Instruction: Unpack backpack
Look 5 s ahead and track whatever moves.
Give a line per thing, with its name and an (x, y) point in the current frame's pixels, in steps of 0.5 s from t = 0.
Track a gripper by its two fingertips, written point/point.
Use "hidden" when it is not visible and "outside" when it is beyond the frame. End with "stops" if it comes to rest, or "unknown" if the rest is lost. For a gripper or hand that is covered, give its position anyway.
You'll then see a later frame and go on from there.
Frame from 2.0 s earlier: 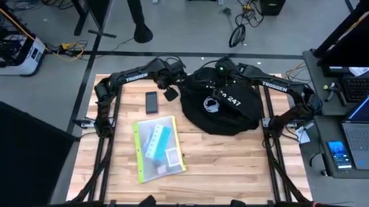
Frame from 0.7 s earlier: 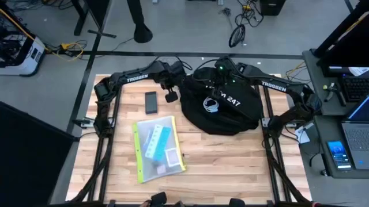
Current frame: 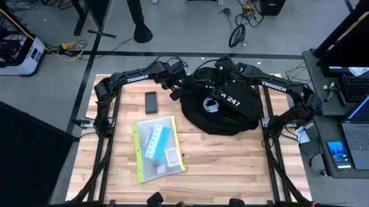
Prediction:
dark smartphone: (151, 102) (151, 102) (151, 102) (150, 102) (150, 102) (147, 102) (145, 101) (144, 101) (142, 103) stops
left gripper: (176, 88)/(180, 84) (163, 95)/(172, 89) (151, 99)/(164, 97) (143, 101)/(159, 101) (141, 101)/(157, 101) (140, 101)/(154, 100) (138, 102)/(152, 99) (138, 102)/(151, 100) (137, 103)/(149, 102) stops

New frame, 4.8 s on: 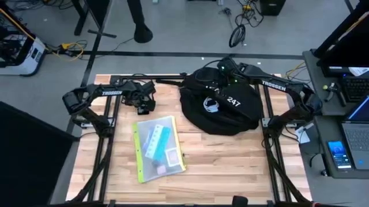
dark smartphone: (143, 104) (144, 105) (145, 106) (148, 106) (155, 103) (157, 102) (161, 104) (167, 108) (173, 111) stops
left gripper: (137, 104)/(149, 103) (138, 104)/(150, 103) (140, 105)/(151, 103) (142, 105)/(153, 103) (149, 106)/(156, 98) (151, 105)/(156, 95) (154, 107)/(159, 97) (159, 110)/(164, 100) (164, 113)/(169, 104) stops
right gripper: (216, 90)/(219, 89) (207, 95)/(208, 92) (198, 100)/(198, 94) (189, 105)/(188, 98) (177, 110)/(178, 102) (172, 111)/(173, 103) (173, 111)/(175, 103) (176, 114)/(178, 105) (180, 116)/(181, 106) stops

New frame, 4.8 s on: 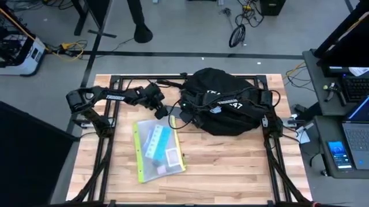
dark smartphone: (176, 112) (176, 112) (176, 111) (174, 112) (173, 113) (173, 113) (172, 113) (171, 113) (170, 115) stops
clear pouch with green edges: (159, 149) (159, 149) (159, 149) (159, 149) (159, 149) (160, 149) (160, 149) (159, 150) (159, 151) (164, 159) (164, 159)
left gripper: (167, 114)/(171, 105) (167, 114)/(171, 105) (167, 114)/(171, 105) (161, 114)/(165, 106) (160, 116)/(163, 108) (165, 118)/(168, 109) (165, 118)/(169, 108) (165, 118)/(169, 109) (160, 122)/(163, 114) (161, 126)/(162, 119) (163, 124)/(166, 115)
right gripper: (180, 118)/(182, 108) (178, 116)/(180, 107) (177, 115)/(179, 106) (177, 115)/(178, 107) (177, 114)/(178, 108) (177, 114)/(178, 108) (174, 115)/(174, 107) (172, 116)/(172, 107) stops

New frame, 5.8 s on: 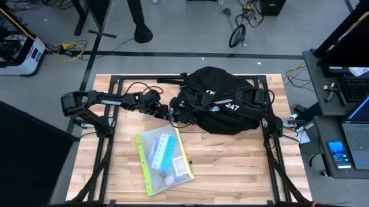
dark smartphone: (171, 115) (171, 115) (177, 111) (189, 101) (202, 95) (204, 94) (206, 95) (207, 97) (209, 98) stops
left gripper: (167, 120)/(171, 109) (167, 120)/(171, 109) (160, 117)/(165, 108) (158, 111)/(166, 108) stops
right gripper: (171, 118)/(171, 110) (169, 117)/(169, 112) (175, 113)/(175, 109) (189, 104)/(190, 100) (202, 100)/(204, 97) (204, 100)/(208, 97) (204, 100)/(208, 97) (205, 101)/(208, 96) (205, 102)/(209, 96) stops

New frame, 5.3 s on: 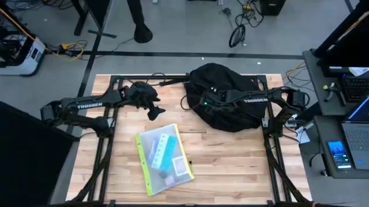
clear pouch with green edges: (164, 159) (164, 159) (164, 159) (164, 159) (164, 159) (164, 159) (168, 157) (174, 157) (179, 158) (185, 150) (198, 121)
left gripper: (157, 114)/(166, 110) (159, 114)/(168, 110) (159, 118)/(168, 115) (158, 125)/(166, 122) (147, 142)/(154, 138) (140, 155)/(144, 151) (152, 152)/(156, 149) (167, 150)/(171, 148) (174, 151)/(177, 149) (179, 142)/(181, 141) (190, 117)/(191, 116)
right gripper: (205, 102)/(210, 93) (211, 98)/(214, 91) (213, 92)/(216, 88) (214, 88)/(218, 86) (214, 87)/(217, 86) (214, 86)/(217, 85) (215, 86)/(218, 85) (217, 86)/(220, 85) stops

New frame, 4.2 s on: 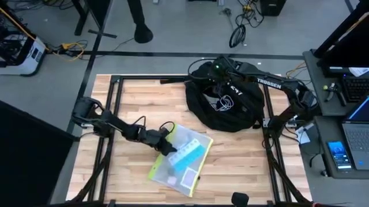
black backpack: (224, 97) (224, 97) (225, 97) (225, 99) (225, 100) (225, 100) (225, 105) (224, 105) (225, 105) stops
clear pouch with green edges: (181, 159) (190, 139) (200, 120) (207, 116) (213, 110) (208, 106) (210, 118) (208, 120) (204, 116) (201, 115) (201, 115)
left gripper: (175, 152)/(177, 150) (183, 132)/(185, 131) (193, 114)/(195, 113) (202, 106)/(204, 104) (207, 98)/(208, 96) (204, 94)/(205, 92) (204, 99)/(205, 96) (201, 99)/(204, 97) (198, 96)/(203, 94) (193, 96)/(201, 93) (186, 95)/(196, 90)
right gripper: (217, 86)/(220, 85) (218, 87)/(221, 85) (217, 88)/(219, 87) (212, 92)/(215, 91) (208, 100)/(211, 99) (206, 105)/(209, 104) (206, 104)/(209, 102) (208, 101)/(211, 99) (209, 99)/(212, 98) (210, 97)/(213, 95) (210, 94)/(214, 93)

